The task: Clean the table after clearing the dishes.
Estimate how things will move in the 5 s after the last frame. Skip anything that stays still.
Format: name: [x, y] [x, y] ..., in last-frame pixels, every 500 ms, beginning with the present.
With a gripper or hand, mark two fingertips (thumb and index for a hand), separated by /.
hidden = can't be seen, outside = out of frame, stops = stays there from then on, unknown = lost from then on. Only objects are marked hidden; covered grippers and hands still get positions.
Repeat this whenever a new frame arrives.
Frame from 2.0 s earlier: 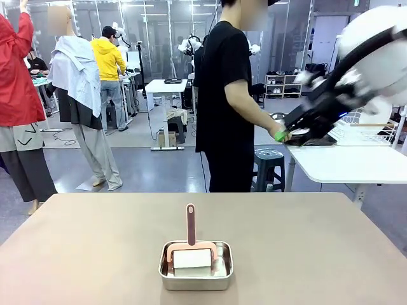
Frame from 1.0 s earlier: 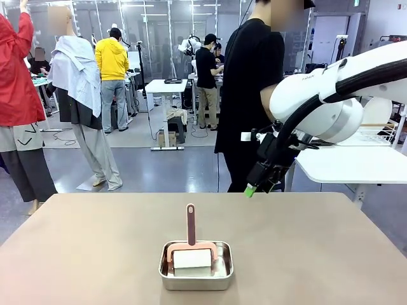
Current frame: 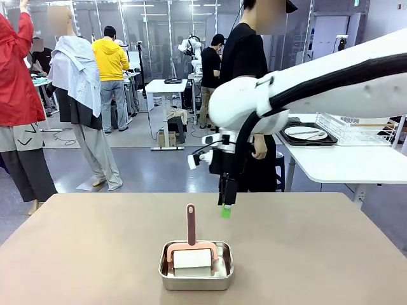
pink lint roller: [192, 245] [192, 245] [192, 245] [192, 245] [192, 246] [192, 246] [195, 225] [199, 204] [210, 189] [250, 199] [274, 204]
dark grey cloth: [291, 120] hidden hidden hidden hidden hidden hidden hidden [297, 97] [290, 98] [285, 100]
white utensil: [314, 135] [314, 135] hidden hidden hidden hidden hidden hidden hidden hidden [332, 109]
hand on the left: [265, 155]/[260, 159] [298, 138]/[295, 143] outside outside outside outside outside outside [299, 95]/[297, 101] [319, 96]/[319, 101] [331, 100]/[331, 105]
robot's right gripper: [222, 206]/[224, 217] [205, 204]/[209, 214] [197, 212]/[196, 221] [193, 221]/[193, 230] [189, 225]/[188, 232] [189, 230]/[189, 233] [189, 231]/[189, 232] [188, 214]/[187, 216] [222, 171]/[218, 171] [277, 191]/[273, 189] [284, 200]/[282, 197]

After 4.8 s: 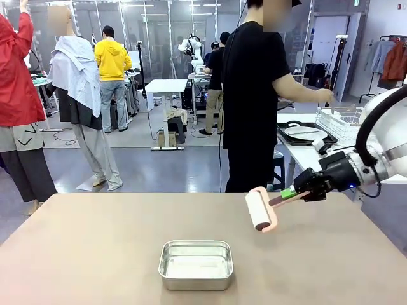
pink lint roller: [273, 205] [276, 202] [277, 204] [274, 217] [266, 226] [266, 228] [283, 228] [309, 227] [329, 226] [339, 226] [340, 226]
dark grey cloth: [286, 98] [284, 102] hidden hidden [293, 103] [301, 99] [302, 97] [301, 96] [292, 92] [284, 89] hidden
white utensil: [332, 105] [332, 114] stops
white table knife: [304, 132] [304, 132] [304, 132] [304, 124] [305, 103] [306, 93] [307, 94] [306, 93] [301, 95] [301, 99] [313, 105]
hand on the left: [332, 96]/[332, 102] [331, 105]/[329, 111] [305, 130]/[301, 135] [305, 121]/[303, 127] [305, 102]/[306, 108] [302, 95]/[303, 100] [298, 96]/[298, 102] [297, 95]/[297, 101] [299, 96]/[299, 102] [303, 102]/[303, 108] [308, 114]/[309, 120]
robot's right gripper: [285, 198]/[282, 195] [288, 196]/[285, 192] [289, 201]/[288, 197] [286, 213]/[285, 208] [275, 224]/[272, 220] [276, 226]/[274, 221] [295, 222]/[291, 217] [320, 219]/[316, 215] [341, 216]/[336, 213] [349, 214]/[343, 212] [349, 214]/[343, 212]

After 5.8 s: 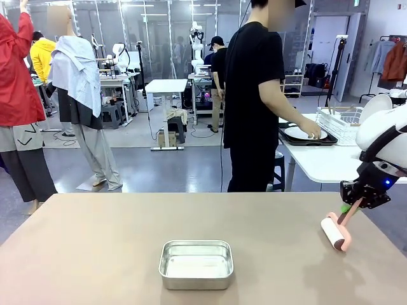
pink lint roller: [342, 225] [347, 225] [368, 224] [373, 212] [377, 205] [380, 204] [380, 203] [380, 203] [293, 214] [259, 213] [235, 213]
white plate: [305, 133] [305, 133] [304, 125] [306, 123] [310, 122] [315, 119] [321, 118] [314, 112] hidden [362, 116] [363, 115]
dark grey cloth: hidden [291, 114] [298, 111] [303, 119] [307, 122] [308, 118] [310, 110] [319, 107] hidden hidden hidden
hand on the left: [316, 133]/[319, 139] [312, 135]/[314, 140] [305, 120]/[303, 125] [305, 118]/[303, 124] [307, 117]/[304, 124] [310, 117]/[307, 123] [315, 116]/[311, 122] [312, 110]/[308, 116] outside [370, 103]/[372, 107] [370, 108]/[369, 113]
hand on the right: outside outside [291, 104]/[300, 112] [296, 110]/[304, 119] [300, 112]/[308, 121] [303, 111]/[310, 118] [304, 105]/[309, 112] [313, 104]/[320, 108] outside outside outside
robot's right gripper: [350, 213]/[344, 211] [354, 213]/[348, 211] [374, 212]/[368, 210] [386, 209]/[380, 207] [387, 187]/[381, 186] [390, 190]/[384, 188] [389, 188]/[383, 187] [389, 188]/[383, 187] [305, 188]/[301, 190] [247, 210]/[247, 214] [227, 198]/[228, 202]

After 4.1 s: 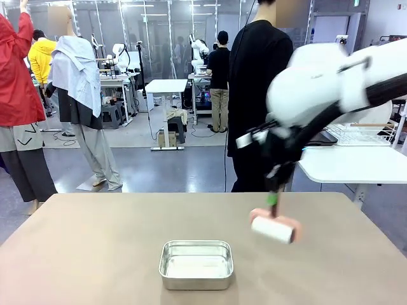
pink lint roller: [276, 216] [254, 213] [230, 213] [213, 215] [210, 219] [207, 224] [203, 232] [199, 240] [197, 245] stops
hand on the left: outside [370, 103]/[372, 107] [369, 109]/[368, 115] [350, 122]/[346, 129] [302, 141]/[297, 147] [273, 153]/[268, 158] outside outside outside outside outside
robot's right gripper: [281, 197]/[277, 200] [246, 203]/[247, 207] [220, 198]/[220, 202] [213, 199]/[214, 203] [212, 200]/[212, 204] [205, 216]/[205, 220] [201, 226]/[200, 230] [194, 229]/[194, 233] [193, 230]/[193, 233] [192, 224]/[191, 236] [191, 220]/[189, 236]

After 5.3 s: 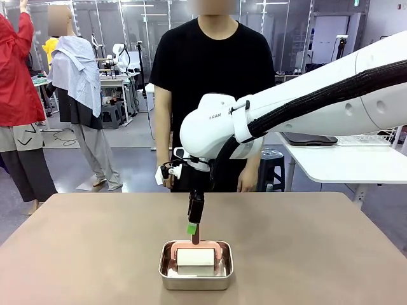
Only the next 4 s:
hand on the left: [172, 183]/[169, 189] [176, 187]/[174, 193] [158, 187]/[155, 193] [149, 187]/[146, 194] [156, 187]/[153, 193] [161, 187]/[158, 193] stops
hand on the right: [239, 189]/[244, 193] [245, 189]/[249, 194] [223, 189]/[227, 194] [214, 189]/[218, 194] [221, 189]/[225, 194] [228, 189]/[231, 194] stops
robot's right gripper: [191, 217]/[189, 233] [192, 217]/[190, 234] [192, 217]/[190, 234] [192, 194]/[185, 206] [264, 135]/[255, 123] [385, 127]/[378, 98] outside outside outside

